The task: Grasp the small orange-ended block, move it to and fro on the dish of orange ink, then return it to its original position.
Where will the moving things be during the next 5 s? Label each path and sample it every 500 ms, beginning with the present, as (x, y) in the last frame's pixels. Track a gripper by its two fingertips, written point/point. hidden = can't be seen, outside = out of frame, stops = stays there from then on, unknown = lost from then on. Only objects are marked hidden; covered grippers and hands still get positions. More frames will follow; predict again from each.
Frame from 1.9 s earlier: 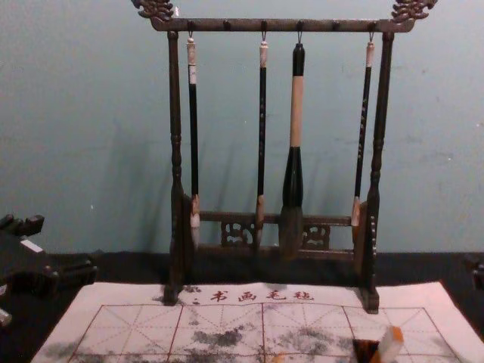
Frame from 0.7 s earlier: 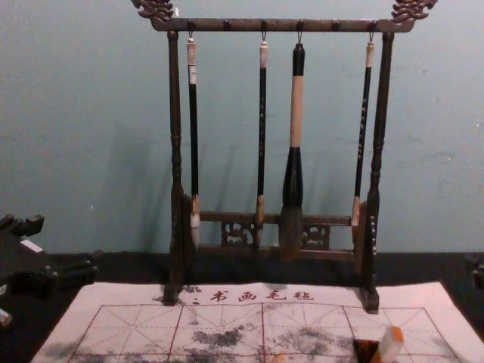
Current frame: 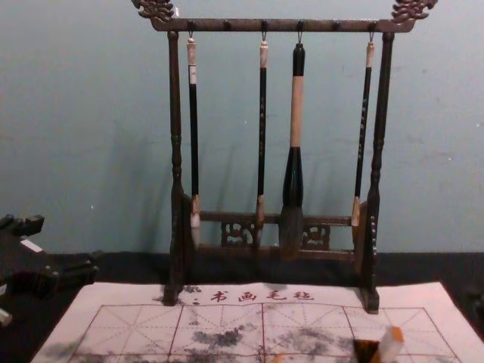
robot's right gripper: (471, 290)/outside (443, 360)/outside (387, 359)/(440, 329) (360, 331)/(417, 313) (359, 322)/(417, 309) (358, 323)/(417, 309) (359, 334)/(418, 316) (359, 333)/(417, 316) (370, 329)/(405, 319) (386, 325)/(396, 322) (387, 325)/(395, 322)

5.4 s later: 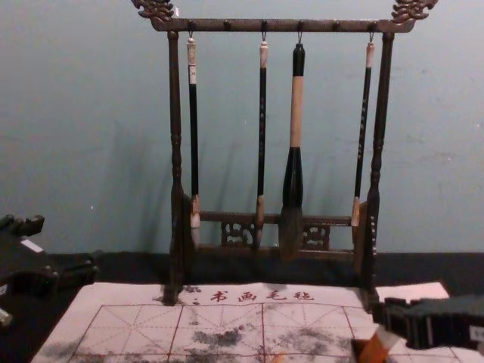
small orange-ended block: (383, 342) (379, 304) (360, 280) (321, 296) (296, 336) (282, 347) (270, 348) (268, 352) (271, 355) (278, 355) (284, 354)
robot's right gripper: (380, 308)/(389, 306) (390, 262)/(399, 260) (367, 233)/(373, 229) (315, 253)/(320, 245) (290, 302)/(295, 294) (270, 313)/(275, 305) (257, 313)/(262, 306) (254, 318)/(260, 311) (258, 324)/(263, 317) (267, 324)/(272, 316) (273, 321)/(278, 314)

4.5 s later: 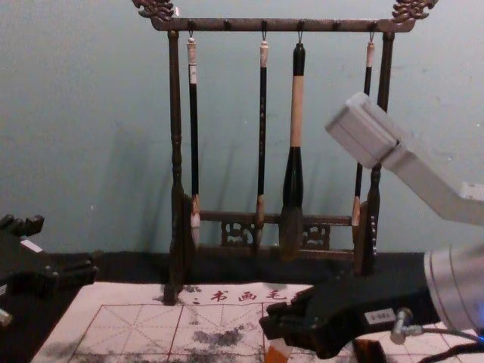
small orange-ended block: (278, 355) (284, 354) hidden hidden hidden hidden hidden hidden (268, 356) (280, 353) (288, 356)
robot's right gripper: (267, 324)/(272, 316) (273, 321)/(278, 314) (279, 332)/(283, 323) (279, 341)/(283, 332) (263, 347)/(267, 338) (249, 350)/(254, 341) (236, 343)/(242, 334) (240, 328)/(245, 320) (255, 323)/(261, 316) (268, 321)/(273, 313) (276, 323)/(281, 315)

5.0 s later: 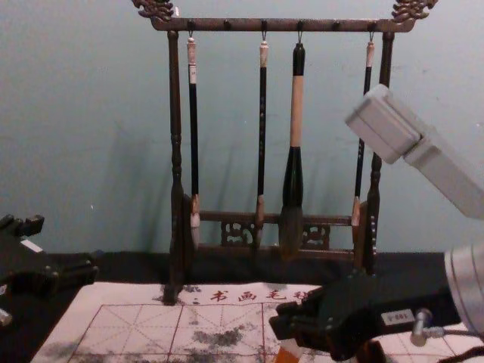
small orange-ended block: (288, 356) hidden hidden hidden hidden (250, 361) (256, 358) (268, 353) (279, 352) hidden hidden
robot's right gripper: (276, 323)/(281, 315) (284, 333)/(289, 325) (280, 344)/(284, 335) (261, 348)/(266, 339) (243, 347)/(248, 338) (238, 338)/(243, 329) (242, 329)/(248, 321) (256, 319)/(261, 312) (270, 321)/(275, 313) (277, 322)/(282, 314) (286, 330)/(291, 322)

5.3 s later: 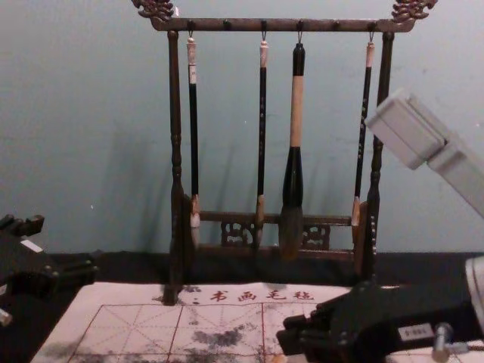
small orange-ended block: hidden hidden hidden (252, 361) (259, 359) (266, 355) (284, 338) (309, 312) (333, 287) (369, 289) (386, 305)
robot's right gripper: (284, 337)/(289, 329) (269, 344)/(274, 336) (253, 342)/(259, 334) (241, 335)/(247, 327) (246, 329)/(252, 321) (256, 321)/(262, 314) (261, 317)/(267, 310) (271, 291)/(276, 284) (322, 239)/(328, 235) (367, 248)/(373, 245) (384, 263)/(391, 259)

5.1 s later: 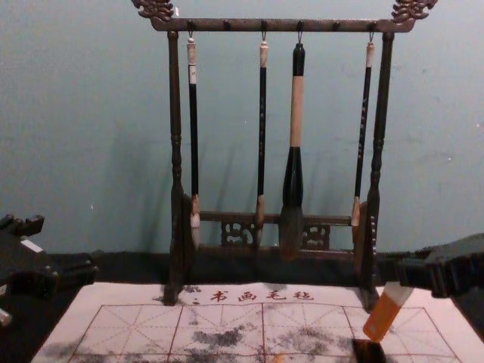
small orange-ended block: (389, 309) (387, 319) (389, 326) (388, 330) (385, 336) (383, 342) (382, 347) (382, 350) (382, 351) (381, 355) (380, 358)
robot's right gripper: (385, 265)/(392, 262) (383, 275)/(390, 271) (385, 282)/(392, 278) (384, 286)/(391, 282) (382, 293)/(389, 289) (376, 304)/(383, 300) (371, 312)/(379, 308) (375, 317)/(382, 313) (371, 318)/(383, 312) (356, 324)/(392, 306) (350, 328)/(401, 302)

